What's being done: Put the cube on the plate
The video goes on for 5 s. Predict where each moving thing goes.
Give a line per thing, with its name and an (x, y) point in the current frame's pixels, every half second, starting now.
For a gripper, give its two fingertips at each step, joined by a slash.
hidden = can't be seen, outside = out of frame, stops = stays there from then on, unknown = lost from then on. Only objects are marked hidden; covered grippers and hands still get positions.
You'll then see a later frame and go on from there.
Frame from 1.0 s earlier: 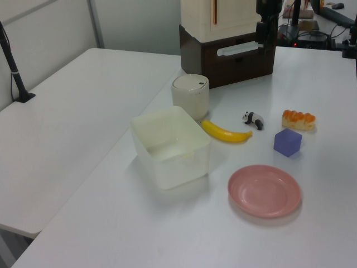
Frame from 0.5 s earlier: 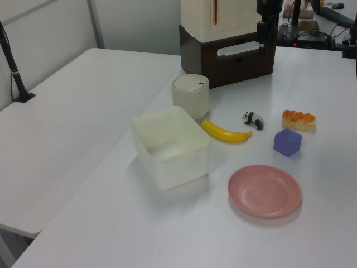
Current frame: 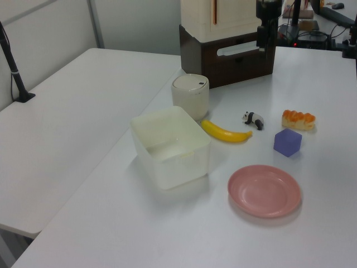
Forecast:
purple cube: (288, 142) (288, 142) (288, 142) (288, 142) (288, 142) (283, 140) (274, 141) (269, 159) (265, 180) (258, 190) (258, 190)
gripper: (271, 47)/(263, 58) (272, 68)/(264, 79) (275, 104)/(265, 118) (280, 122)/(269, 137) (292, 129)/(279, 145) (289, 135)/(282, 145) (272, 125)/(267, 135) (267, 152)/(265, 164) (265, 157)/(264, 177) (246, 120)/(242, 139) (257, 57)/(249, 71)

